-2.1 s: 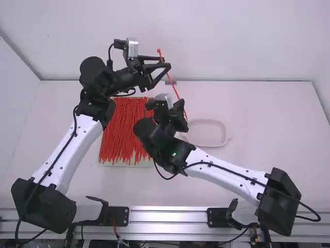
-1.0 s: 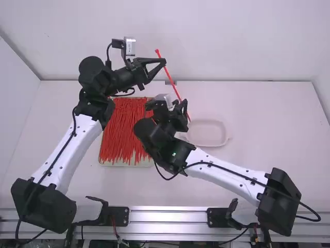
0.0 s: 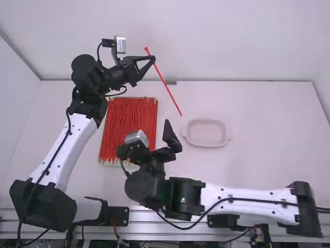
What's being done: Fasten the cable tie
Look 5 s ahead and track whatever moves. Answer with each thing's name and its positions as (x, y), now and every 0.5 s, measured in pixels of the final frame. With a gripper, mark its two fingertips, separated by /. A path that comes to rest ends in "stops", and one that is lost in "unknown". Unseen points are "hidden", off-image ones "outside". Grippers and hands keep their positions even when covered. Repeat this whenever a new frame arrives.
red cable tie: (163, 81) (164, 86) (164, 95) (164, 100) (164, 101) (164, 102) (167, 102) (170, 100) (174, 95) (169, 94) (166, 95)
robot's left gripper: (154, 58)/(154, 58) (157, 62)/(157, 62) (161, 73)/(161, 73) (162, 80)/(162, 80) (162, 81)/(162, 81) (163, 84)/(163, 84) (166, 82)/(166, 82) (169, 83)/(169, 84) (167, 65)/(167, 85) (166, 60)/(167, 78) (166, 66)/(167, 73)
robot's right gripper: (139, 130)/(166, 121) (170, 119)/(199, 101) (187, 111)/(213, 89) (197, 103)/(210, 80) (186, 108)/(192, 84) (166, 113)/(171, 88) (159, 111)/(164, 90) (162, 99)/(162, 99) (168, 94)/(168, 94) (162, 90)/(162, 90) (159, 93)/(159, 93)

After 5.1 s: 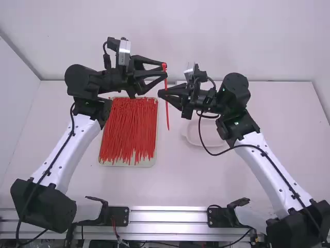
red cable tie: (166, 96) (165, 96) (162, 95) (158, 95) (157, 90) (159, 87) (157, 90) (156, 94) (160, 96) (164, 97) (167, 97)
robot's left gripper: (166, 66)/(167, 74) (166, 67)/(167, 75) (167, 71)/(167, 71) (164, 70)/(164, 70) (155, 59)/(155, 59) (161, 52)/(161, 52) (159, 58)/(159, 58) (160, 63)/(160, 63) (164, 66)/(164, 66) (169, 67)/(169, 67) (170, 68)/(170, 68)
robot's right gripper: (159, 93)/(159, 93) (158, 93)/(158, 93) (158, 93)/(158, 93) (162, 104)/(168, 84) (175, 125)/(171, 96) (173, 123)/(174, 95) (174, 120)/(176, 92) (174, 122)/(175, 93) (173, 127)/(170, 102) (165, 127)/(162, 115) (166, 122)/(165, 116)

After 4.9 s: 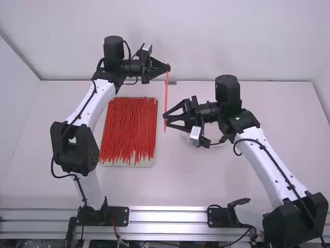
red cable tie: (167, 98) (168, 97) (171, 97) (172, 96) (172, 96) (172, 96) (172, 96) (171, 96) (172, 94) (172, 89) (173, 81)
robot's right gripper: (165, 124)/(164, 117) (168, 120)/(167, 115) (168, 119)/(167, 115) (170, 115)/(169, 114) (170, 114)/(170, 114) (170, 114)/(170, 112) (170, 111)/(170, 110) (170, 109)/(170, 109) (170, 110)/(170, 110) (170, 107)/(170, 107) (174, 101)/(174, 101)

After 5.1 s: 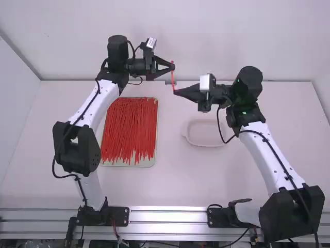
red cable tie: (173, 79) (177, 71) (176, 76) (174, 80) (174, 81) (175, 81) (177, 82) (177, 81) (177, 79) (178, 78) (180, 77)
robot's left gripper: (175, 66)/(175, 66) (175, 55)/(175, 55) (176, 63)/(176, 63) (178, 67)/(178, 67) (179, 68)/(179, 68) (179, 68)/(179, 68) (182, 70)/(182, 70) (182, 70)/(182, 70) (182, 69)/(182, 69) (182, 68)/(182, 68) (184, 70)/(184, 70)
robot's right gripper: (174, 93)/(174, 93) (178, 79)/(178, 79) (173, 86)/(173, 86) (171, 91)/(171, 91) (170, 92)/(170, 92) (171, 90)/(171, 90) (173, 89)/(173, 89) (175, 87)/(175, 87) (174, 83)/(174, 83) (178, 78)/(178, 78) (180, 75)/(180, 75)

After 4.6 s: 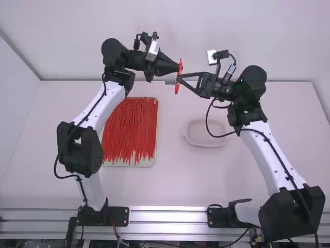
red cable tie: (178, 78) (181, 77) (180, 79) (180, 80) (178, 83) (183, 86) (184, 86) (184, 86) (184, 85) (184, 85) (186, 83)
robot's left gripper: (182, 69)/(182, 69) (185, 69)/(185, 69) (184, 74)/(184, 74) (184, 76)/(184, 76) (181, 80)/(181, 80) (187, 83)/(187, 83) (187, 83)/(187, 83) (188, 83)/(188, 83) (188, 83)/(188, 83) (188, 83)/(188, 83) (191, 79)/(191, 79)
robot's right gripper: (178, 77)/(178, 77) (181, 75)/(181, 75) (181, 75)/(181, 75) (182, 76)/(182, 75) (192, 70)/(193, 70) (185, 73)/(185, 73) (188, 72)/(188, 72) (188, 72)/(188, 72) (188, 72)/(188, 72) (189, 71)/(189, 71) (190, 66)/(190, 66)

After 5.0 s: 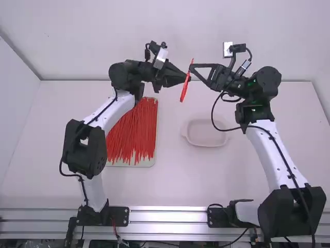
red cable tie: (186, 83) (190, 84) (192, 83) (192, 81) (194, 82) (189, 76) (189, 75) (189, 75) (191, 78) (202, 86) (208, 101)
robot's left gripper: (191, 79)/(191, 79) (193, 83)/(193, 83) (193, 93)/(193, 93) (193, 98)/(193, 98) (191, 103)/(191, 103) (185, 96)/(185, 96) (186, 95)/(186, 95) (187, 96)/(187, 96) (188, 82)/(185, 97) (176, 94)/(180, 99) (167, 103)/(177, 107)
robot's right gripper: (190, 66)/(190, 66) (192, 67)/(192, 67) (193, 63)/(193, 63) (193, 60)/(193, 60) (201, 62)/(202, 59) (198, 82)/(201, 84) (180, 87)/(185, 85) (183, 84)/(183, 84) (187, 87)/(187, 87) (197, 93)/(197, 93) (205, 108)/(205, 108)

